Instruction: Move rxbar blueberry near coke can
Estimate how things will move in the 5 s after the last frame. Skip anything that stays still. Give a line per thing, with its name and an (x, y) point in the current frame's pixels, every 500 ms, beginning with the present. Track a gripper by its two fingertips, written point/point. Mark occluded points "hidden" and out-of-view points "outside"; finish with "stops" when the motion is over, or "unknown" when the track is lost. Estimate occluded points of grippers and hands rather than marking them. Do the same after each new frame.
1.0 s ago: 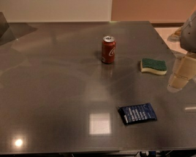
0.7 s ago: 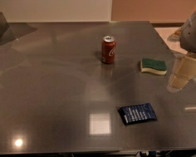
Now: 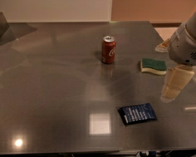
blue RXBAR snack bar: (138, 114) (138, 114) (138, 114) (138, 114) (138, 114) (138, 114) (138, 114) (138, 113) (138, 108) (132, 94) (128, 83)
robot gripper: (156, 49)/(166, 101) (149, 61)/(163, 112) (142, 73)/(161, 124) (136, 82)/(159, 133) (135, 85)/(158, 135) (135, 90)/(154, 132) (135, 102)/(145, 124) (135, 103)/(142, 120) (135, 99)/(141, 115) (130, 86)/(135, 100) (127, 77)/(131, 89)

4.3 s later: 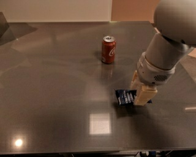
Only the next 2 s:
blue RXBAR snack bar: (133, 97) (130, 87) (126, 76) (123, 68) (121, 65)
robot gripper: (131, 89)/(137, 104) (128, 80)/(132, 93) (125, 70)/(128, 82) (123, 63)/(125, 73) (121, 60)/(123, 70)

